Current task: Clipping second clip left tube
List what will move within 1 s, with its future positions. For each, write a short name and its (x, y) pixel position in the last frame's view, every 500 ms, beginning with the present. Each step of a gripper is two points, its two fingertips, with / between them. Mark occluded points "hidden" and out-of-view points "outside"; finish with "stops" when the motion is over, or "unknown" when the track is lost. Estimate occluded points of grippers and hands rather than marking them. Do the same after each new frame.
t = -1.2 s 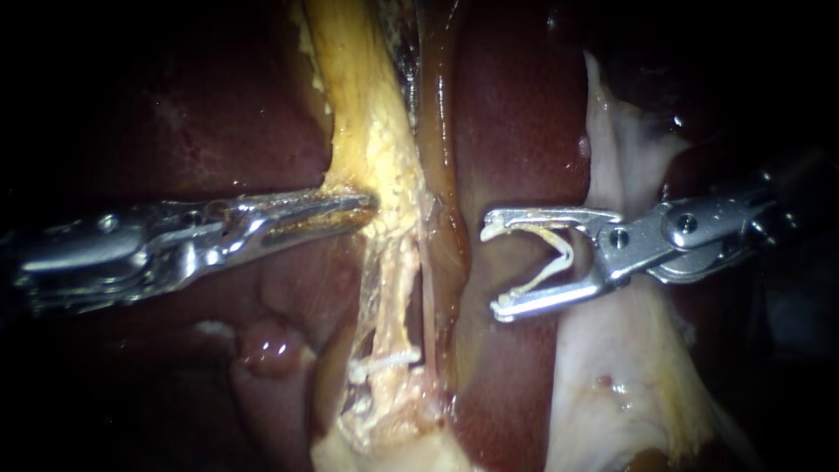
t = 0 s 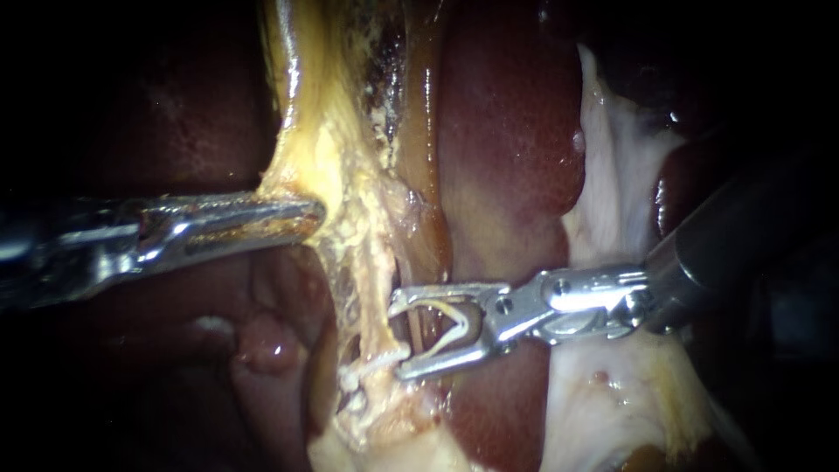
white surgical clip: (437, 332) (404, 348) (375, 363)
right gripper: (392, 296)/(400, 375) (376, 315)/(367, 398) (357, 329)/(337, 414)

